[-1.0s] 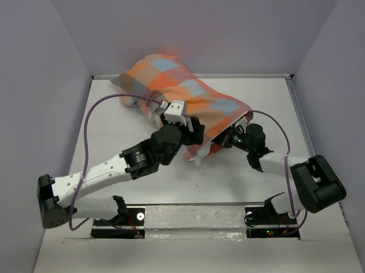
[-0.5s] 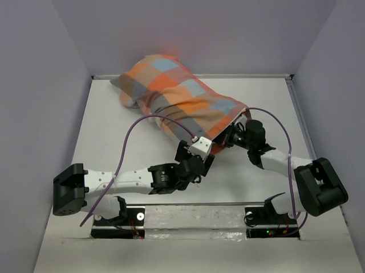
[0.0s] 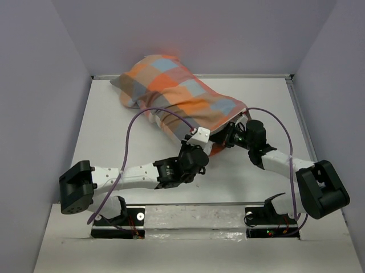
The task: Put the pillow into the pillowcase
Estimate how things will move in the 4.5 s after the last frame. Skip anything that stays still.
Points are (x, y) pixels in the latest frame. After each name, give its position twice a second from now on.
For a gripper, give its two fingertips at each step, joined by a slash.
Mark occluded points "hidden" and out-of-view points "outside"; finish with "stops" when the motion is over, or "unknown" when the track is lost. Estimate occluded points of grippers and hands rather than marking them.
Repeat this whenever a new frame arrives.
orange and blue checked pillowcase: (180, 101) (179, 100) (167, 107) (154, 120) (158, 127) (158, 127) (159, 127) (181, 123) (194, 122) (198, 123)
robot's left gripper: (191, 140)/(194, 141) (209, 148)/(209, 148) (220, 152)/(220, 152) (224, 157)/(231, 161) (206, 130)/(225, 136) (149, 118)/(167, 112) (134, 116)/(152, 108) (151, 126)/(168, 122) (146, 107)/(166, 103) (146, 106)/(163, 100)
robot's right gripper: (209, 137)/(209, 137) (214, 121)/(214, 121) (200, 113)/(200, 113) (206, 124)/(213, 127) (235, 131)/(245, 135) (228, 119)/(238, 123) (229, 113)/(229, 113) (258, 94)/(258, 94) (271, 81)/(280, 87) (230, 107)/(230, 107)

